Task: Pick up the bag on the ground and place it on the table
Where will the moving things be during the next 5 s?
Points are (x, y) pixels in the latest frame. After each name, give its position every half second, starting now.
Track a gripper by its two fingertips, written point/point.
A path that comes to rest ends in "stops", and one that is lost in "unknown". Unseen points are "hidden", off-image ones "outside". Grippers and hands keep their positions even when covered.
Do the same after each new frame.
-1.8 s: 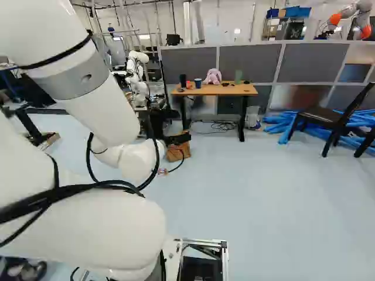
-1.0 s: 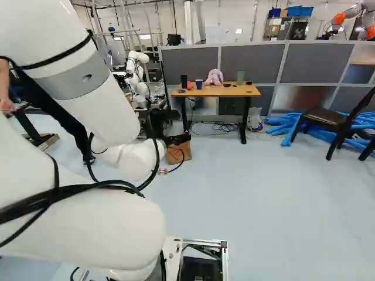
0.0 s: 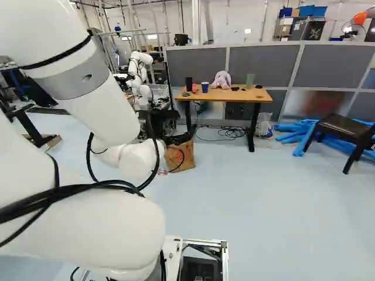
brown paper bag: (179, 156) (181, 160) (181, 164) (180, 169) (179, 175) (177, 181) (176, 188) (174, 196) (173, 201) stops

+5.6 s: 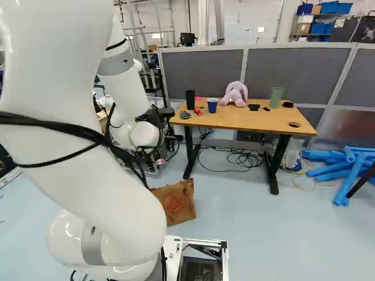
black gripper with orange fingertips: (153, 173)/(152, 164) (154, 173)/(153, 164) (154, 173)/(153, 165) (155, 173)/(154, 165) (156, 174)/(154, 166) (157, 177)/(155, 168) (158, 179)/(156, 171) (159, 182)/(157, 174) (161, 186)/(159, 178) (163, 191)/(161, 182) (164, 194)/(162, 186)

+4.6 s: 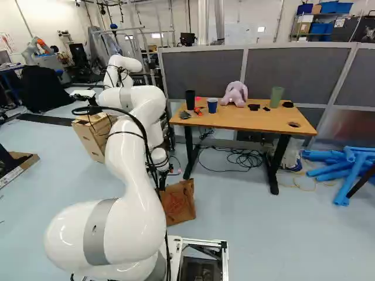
brown paper bag: (172, 203) (172, 203) (172, 203) (172, 203) (172, 203) (173, 203) (173, 201) (174, 196) (174, 194) (173, 191) (173, 189)
black gripper with orange fingertips: (163, 191)/(161, 183) (164, 195)/(162, 187) (165, 198)/(163, 190) (166, 201)/(164, 193) (167, 202)/(165, 195) (168, 200)/(168, 198) (169, 196)/(169, 194) (169, 193)/(168, 191) (168, 189)/(167, 188) (167, 186)/(167, 185) (167, 183)/(166, 181)

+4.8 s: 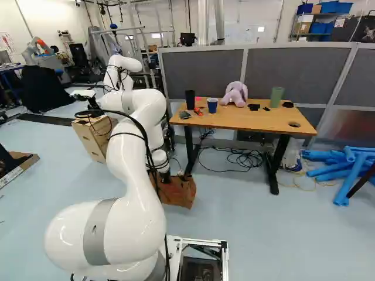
brown paper bag: (173, 190) (172, 187) (172, 184) (172, 181) (171, 178) (170, 175) (169, 172) (168, 169) (168, 168) (168, 166) (169, 163)
black gripper with orange fingertips: (167, 184)/(166, 183) (166, 181)/(166, 180) (165, 178)/(165, 176) (165, 175)/(164, 173) (164, 172)/(163, 170) (163, 168)/(162, 166) (161, 164)/(161, 163) (160, 162)/(160, 160) (159, 160)/(159, 159) (159, 159)/(158, 157) (161, 155)/(160, 153)

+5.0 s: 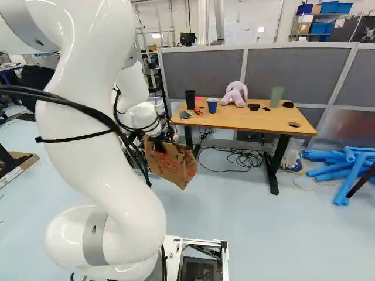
brown paper bag: (169, 163) (171, 158) (173, 152) (174, 147) (175, 141) (176, 137) (175, 135) (175, 132) (175, 127) (175, 122) (174, 118)
black gripper with orange fingertips: (161, 155)/(160, 153) (163, 149)/(162, 147) (165, 143)/(164, 141) (166, 138)/(166, 136) (167, 133)/(166, 132) (167, 129)/(166, 128) (166, 128)/(166, 126) (165, 125)/(165, 124) (165, 120)/(166, 119) (165, 116)/(166, 114) (165, 113)/(166, 112)

